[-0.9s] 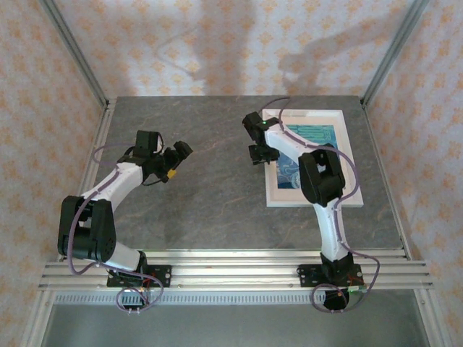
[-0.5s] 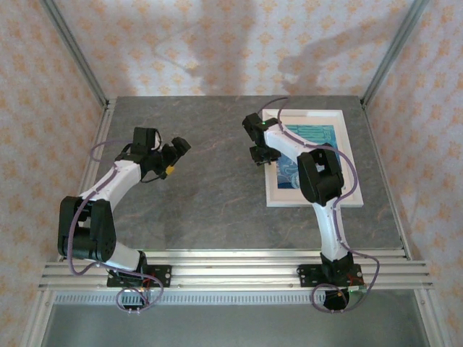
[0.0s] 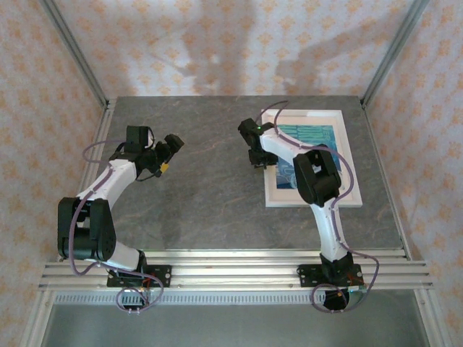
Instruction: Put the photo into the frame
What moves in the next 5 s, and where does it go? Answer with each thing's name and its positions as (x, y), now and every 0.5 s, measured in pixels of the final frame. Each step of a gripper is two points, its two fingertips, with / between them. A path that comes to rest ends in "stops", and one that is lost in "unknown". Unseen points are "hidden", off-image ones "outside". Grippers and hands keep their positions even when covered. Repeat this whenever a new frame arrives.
white picture frame with blue photo: (307, 154) (294, 153) (252, 152) (252, 151) (252, 151) (250, 150) (244, 144) (242, 144) (240, 148) (239, 152) (238, 151)
robot's left gripper: (168, 164)/(182, 146) (164, 161)/(177, 141) (161, 157)/(173, 138) (162, 138)/(177, 122) (167, 140)/(183, 126) (178, 155)/(195, 143) (177, 180)/(195, 168) (166, 138)/(186, 129) (165, 146)/(185, 137) (169, 163)/(188, 153) (176, 165)/(194, 154)
robot's right gripper: (262, 165)/(270, 164) (258, 172)/(258, 172) (237, 191)/(239, 187) (257, 168)/(273, 167) (294, 178)/(309, 186) (297, 179)/(300, 180) (293, 164)/(296, 165) (290, 164)/(292, 165) (296, 169)/(298, 169) (292, 159)/(293, 159) (289, 156)/(294, 157)

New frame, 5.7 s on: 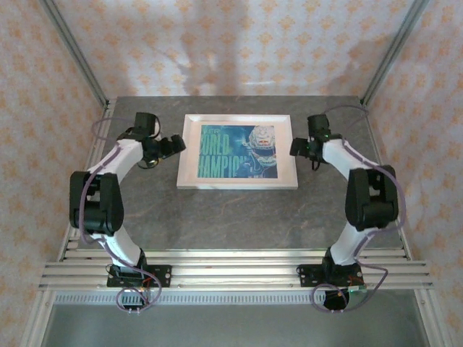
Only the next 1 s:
robot's left gripper: (160, 158)/(181, 148) (135, 167)/(160, 161) (141, 167)/(166, 165)
robot's right gripper: (297, 151)/(320, 155) (320, 164)/(343, 173) (320, 160)/(344, 169)

